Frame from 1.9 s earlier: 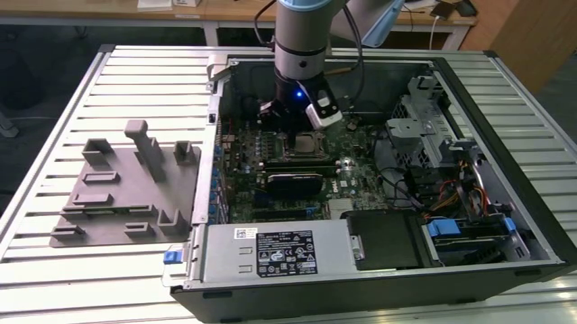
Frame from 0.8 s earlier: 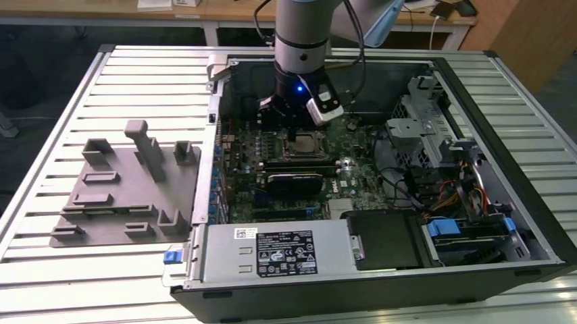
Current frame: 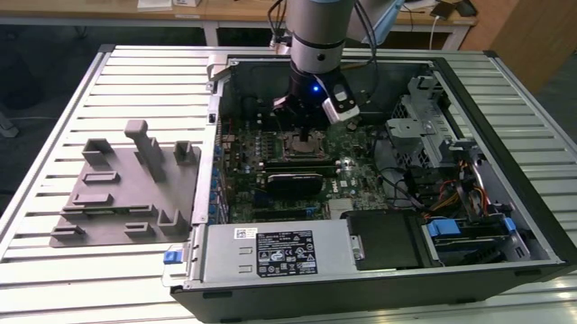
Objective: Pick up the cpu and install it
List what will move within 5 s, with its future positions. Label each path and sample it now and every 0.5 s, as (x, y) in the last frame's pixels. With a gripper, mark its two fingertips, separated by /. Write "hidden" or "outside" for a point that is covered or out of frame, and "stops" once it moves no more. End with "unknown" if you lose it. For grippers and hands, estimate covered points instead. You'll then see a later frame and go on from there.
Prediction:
gripper: (302, 142)/(302, 142) (305, 141)/(304, 141) (305, 138)/(305, 138) (306, 136)/(305, 136) (306, 136)/(306, 136) (306, 136)/(306, 136) (306, 136)/(306, 136) (305, 136)/(305, 136) (299, 136)/(299, 136) (295, 136)/(295, 136) (291, 136)/(291, 136)

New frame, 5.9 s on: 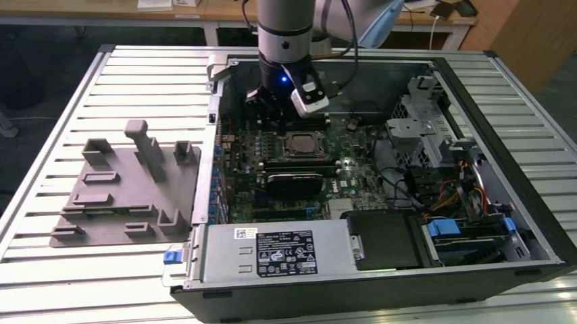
gripper: (282, 136)/(282, 136) (278, 136)/(278, 136) (279, 134)/(278, 134) (279, 132)/(279, 132) (279, 129)/(279, 129) (279, 128)/(279, 128) (276, 128)/(276, 128) (272, 128)/(271, 128) (270, 128)/(269, 128) (269, 124)/(269, 124) (269, 122)/(269, 122)

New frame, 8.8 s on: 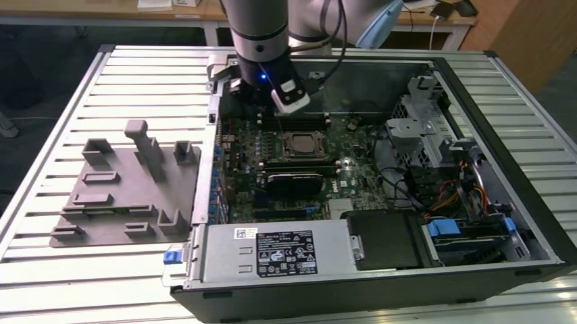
metal CPU socket lever: (278, 120) (280, 119) (282, 118) (285, 118) (295, 123) stops
gripper: (270, 118)/(270, 118) (272, 118)/(272, 118) (277, 118)/(276, 118) (281, 118)/(280, 118) (284, 118)/(284, 118) (289, 119)/(289, 119) (293, 119)/(293, 119) (299, 119)/(299, 119) stops

